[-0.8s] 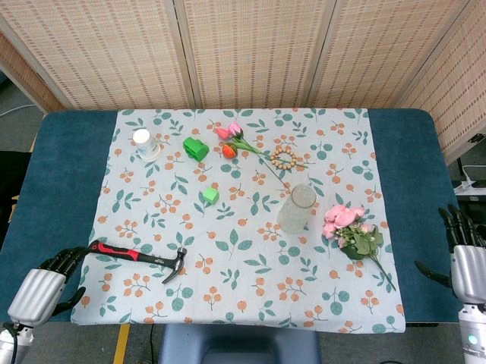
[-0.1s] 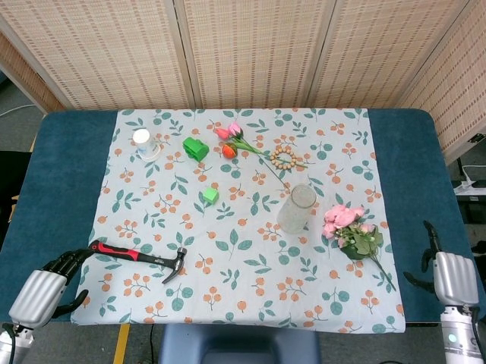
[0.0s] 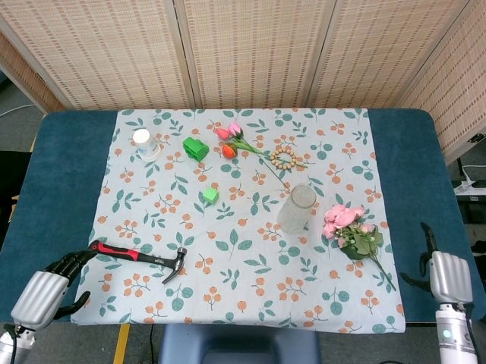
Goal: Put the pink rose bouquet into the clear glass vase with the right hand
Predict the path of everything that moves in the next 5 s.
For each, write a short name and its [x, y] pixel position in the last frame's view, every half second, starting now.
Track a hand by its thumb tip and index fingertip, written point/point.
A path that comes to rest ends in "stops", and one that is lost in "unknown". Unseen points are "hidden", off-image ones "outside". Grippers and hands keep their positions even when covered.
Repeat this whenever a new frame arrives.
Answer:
pink rose bouquet: [353, 234] [350, 233] [347, 233] [347, 233] [352, 222] [351, 205] [313, 190] [279, 171] [278, 160] [275, 158] [265, 156]
left robot hand: [88, 292]/[97, 253] [91, 294]/[101, 255] [94, 297]/[104, 258] [95, 297]/[105, 258] [95, 297]/[104, 258] [95, 297]/[105, 259] [95, 297]/[106, 259] [94, 297]/[105, 259] stops
right robot hand: [400, 274]/[421, 223] [376, 262]/[391, 217] [355, 254]/[365, 214] [349, 254]/[359, 222] [357, 243]/[367, 217] [358, 234]/[369, 202] [326, 222]/[333, 183] [296, 203]/[298, 161] [294, 192]/[296, 151] [291, 190]/[291, 149] [284, 187]/[281, 146]

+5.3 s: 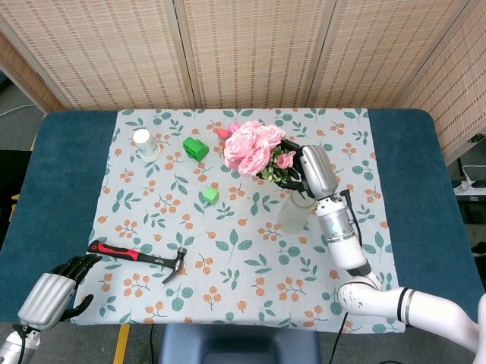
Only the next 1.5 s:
pink rose bouquet: [260, 153] [259, 160] [283, 172] [293, 172]
right robot hand: [279, 184]/[276, 143] [276, 189]/[274, 150] [294, 199]/[299, 166] [297, 199]/[309, 172]

